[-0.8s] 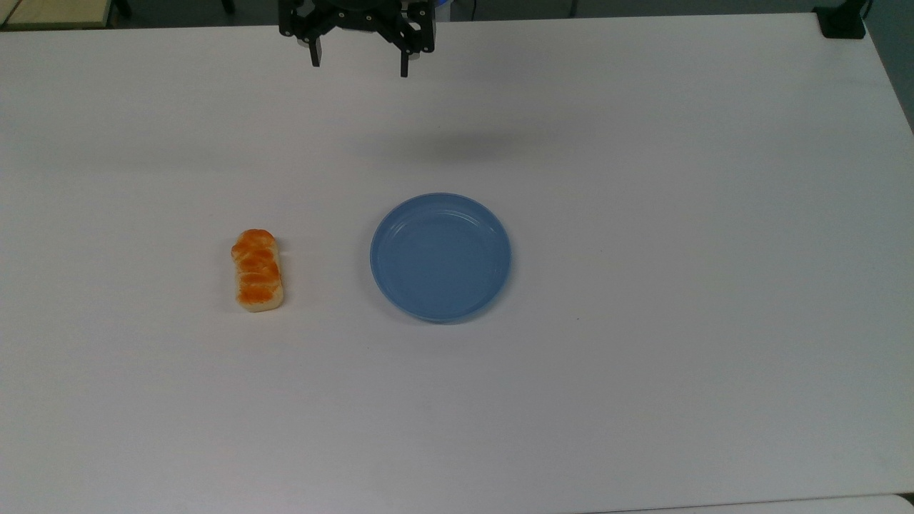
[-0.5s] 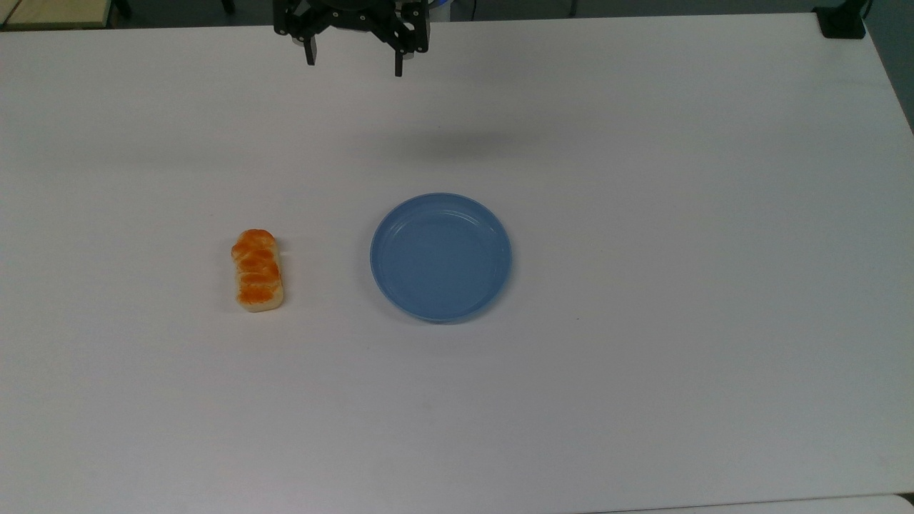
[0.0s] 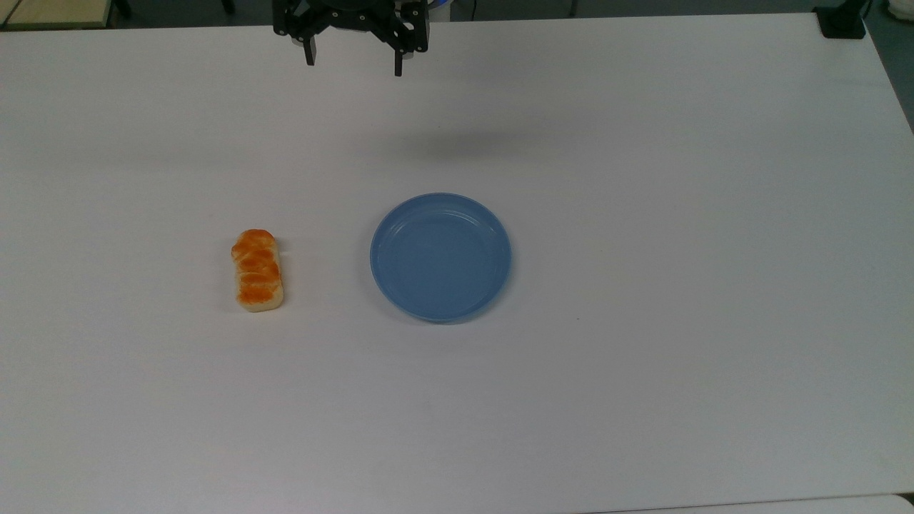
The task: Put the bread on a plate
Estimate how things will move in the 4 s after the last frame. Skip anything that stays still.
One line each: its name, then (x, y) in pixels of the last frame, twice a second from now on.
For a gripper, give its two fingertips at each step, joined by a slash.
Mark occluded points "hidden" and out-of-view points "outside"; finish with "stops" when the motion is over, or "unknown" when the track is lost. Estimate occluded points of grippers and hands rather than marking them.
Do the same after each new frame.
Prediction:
golden bread roll: (257, 270) (257, 270) (257, 270) (258, 271) (292, 259) (381, 244) (447, 258) stops
gripper: (315, 60)/(393, 69) (274, 89)/(353, 90) (220, 197)/(290, 201) (230, 270)/(293, 271) (255, 291)/(285, 292) (387, 259)/(419, 261) (430, 271)/(466, 278) (417, 266)/(479, 274) (396, 166)/(467, 169)

